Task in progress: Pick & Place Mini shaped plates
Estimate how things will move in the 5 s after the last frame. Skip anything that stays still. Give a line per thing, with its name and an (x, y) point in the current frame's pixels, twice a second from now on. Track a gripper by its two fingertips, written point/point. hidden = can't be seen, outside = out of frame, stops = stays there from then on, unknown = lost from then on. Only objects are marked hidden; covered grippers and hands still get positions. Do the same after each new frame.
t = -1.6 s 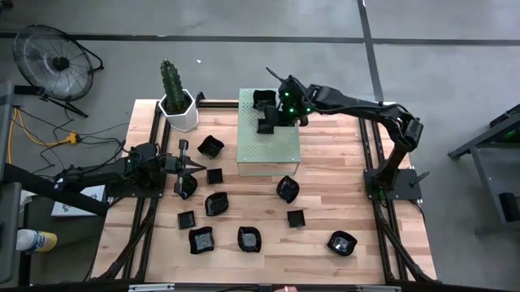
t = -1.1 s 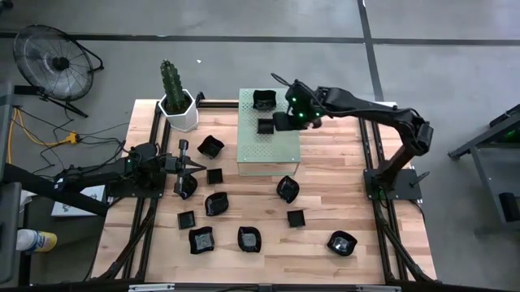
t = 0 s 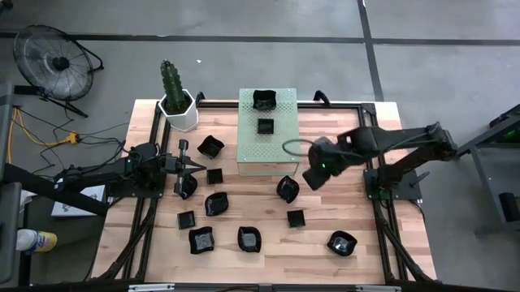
black curved mini bowl: (288, 189) (288, 189) (288, 189) (288, 189) (288, 189) (288, 189) (288, 189) (287, 189) (285, 192) (278, 199) (266, 202)
robot's right gripper: (316, 176)/(321, 172) (323, 192)/(328, 188) (316, 203)/(322, 201) (300, 199)/(305, 198) (298, 193)/(303, 193) (293, 194)/(298, 194) (293, 194)/(298, 195) (293, 194)/(296, 194) (291, 197)/(293, 197) (288, 201)/(288, 201) (273, 206)/(273, 206)

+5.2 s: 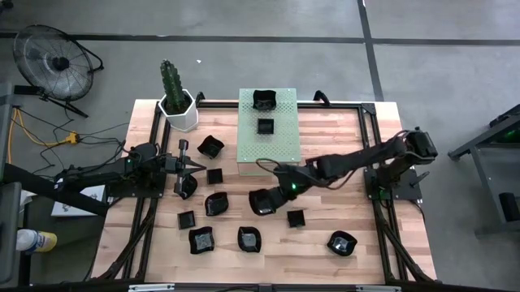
black curved mini bowl: (262, 202) (269, 173) (273, 153) (272, 149) (271, 147) (270, 147) (268, 147) stops
robot's right gripper: (271, 201)/(271, 201) (280, 166)/(280, 166) (281, 151)/(281, 151) (282, 146)/(282, 146) (280, 146)/(281, 146) (279, 147)/(279, 147) (279, 148)/(279, 148) (276, 147)/(276, 147) (274, 147)/(275, 147) (273, 146)/(276, 146) (283, 142)/(287, 141)

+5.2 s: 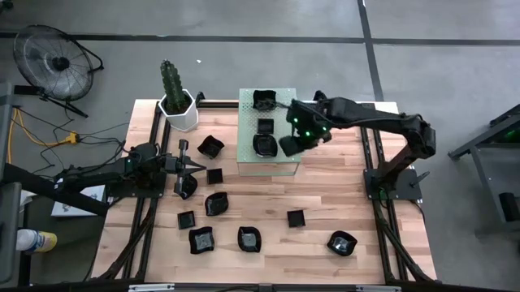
black square mini plate: (296, 218) (296, 218) (296, 218) (296, 218) (296, 218) (296, 218) (296, 218) (296, 219) (295, 221) (283, 216) (271, 187)
robot's right gripper: (292, 151)/(296, 150) (319, 168)/(324, 165) (316, 198)/(321, 197) (310, 213)/(314, 212) (302, 220)/(306, 219) (301, 216)/(305, 215) (300, 217)/(304, 215) (301, 216)/(303, 215) (301, 217)/(301, 217) (290, 214)/(290, 214) (269, 187)/(269, 187)

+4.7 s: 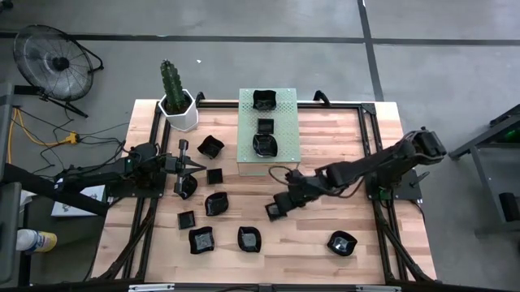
black square mini plate: (275, 211) (269, 171) (264, 136) (266, 124) stops
robot's right gripper: (281, 206)/(281, 206) (267, 170)/(267, 170) (273, 129)/(273, 129) (274, 119)/(274, 119) (270, 120)/(270, 120) (271, 121)/(271, 121) (271, 122)/(271, 122) (270, 122)/(272, 122) (271, 121)/(275, 121) (297, 140)/(301, 138) (323, 164)/(327, 161)

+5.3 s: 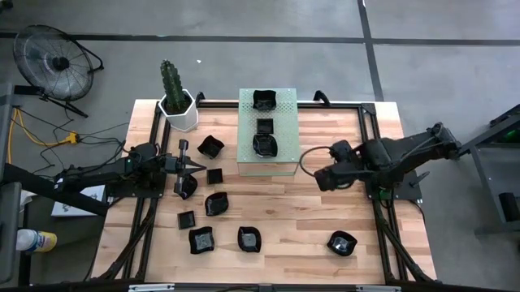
robot's right gripper: (332, 173)/(337, 171) (335, 212)/(339, 210) (333, 252)/(335, 249) (341, 265)/(342, 260) (343, 268)/(344, 265) (345, 266)/(346, 263) (337, 263)/(338, 256) (339, 260)/(341, 250) (336, 255)/(337, 249) stops

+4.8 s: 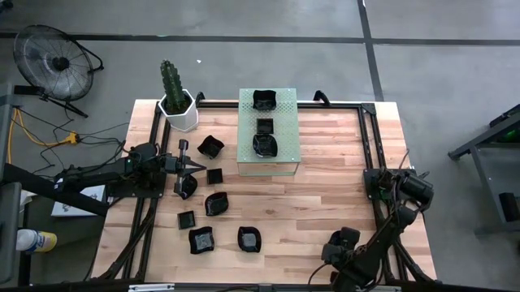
black curved mini bowl: (342, 243) (337, 241) (332, 239) (317, 227) (297, 208) (279, 190) (265, 168) (260, 149) (260, 145) stops
robot's right gripper: (337, 253)/(338, 248) (338, 251)/(338, 250) (336, 248)/(336, 248) (320, 237)/(320, 237) (297, 216)/(297, 216) (281, 197)/(281, 197) (264, 178)/(264, 178) (254, 156)/(254, 156) (256, 144)/(256, 144) stops

